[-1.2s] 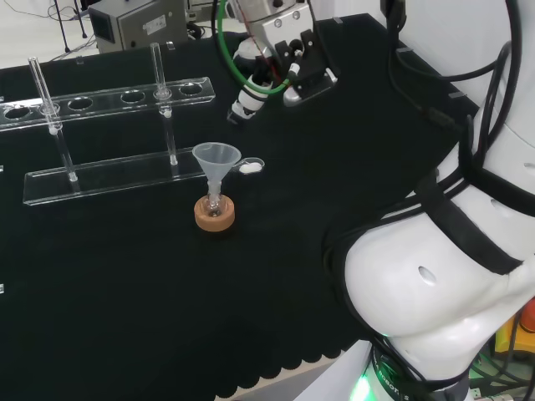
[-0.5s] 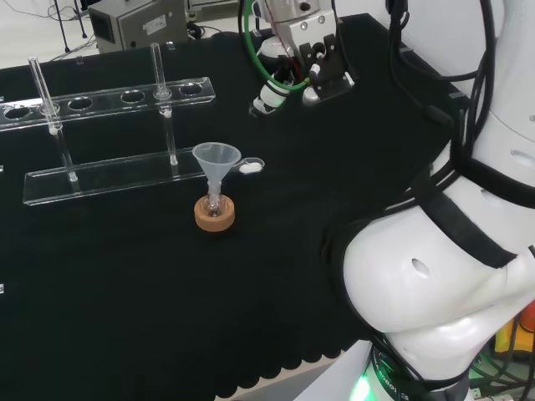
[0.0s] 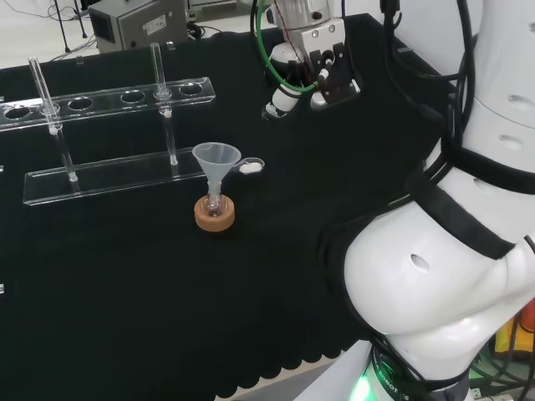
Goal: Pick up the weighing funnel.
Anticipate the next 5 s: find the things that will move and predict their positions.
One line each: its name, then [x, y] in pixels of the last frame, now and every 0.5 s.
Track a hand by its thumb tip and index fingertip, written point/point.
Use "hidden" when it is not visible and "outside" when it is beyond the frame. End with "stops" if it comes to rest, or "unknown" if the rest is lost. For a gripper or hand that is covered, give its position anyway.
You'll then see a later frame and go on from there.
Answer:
glass weighing funnel with white powder: [247, 166] [247, 166] [247, 166] [247, 166] [247, 166] [247, 166] [247, 166] [247, 167] [248, 165] [250, 156] [256, 138]
white and black robot hand: [267, 115]/[275, 74] [264, 132]/[270, 93] [261, 148]/[265, 112] [256, 163]/[260, 128] [251, 171]/[256, 138] [248, 175]/[253, 142] [246, 179]/[251, 147] [245, 180]/[251, 153] [248, 177]/[253, 154] [252, 167]/[257, 147] [263, 149]/[266, 129]

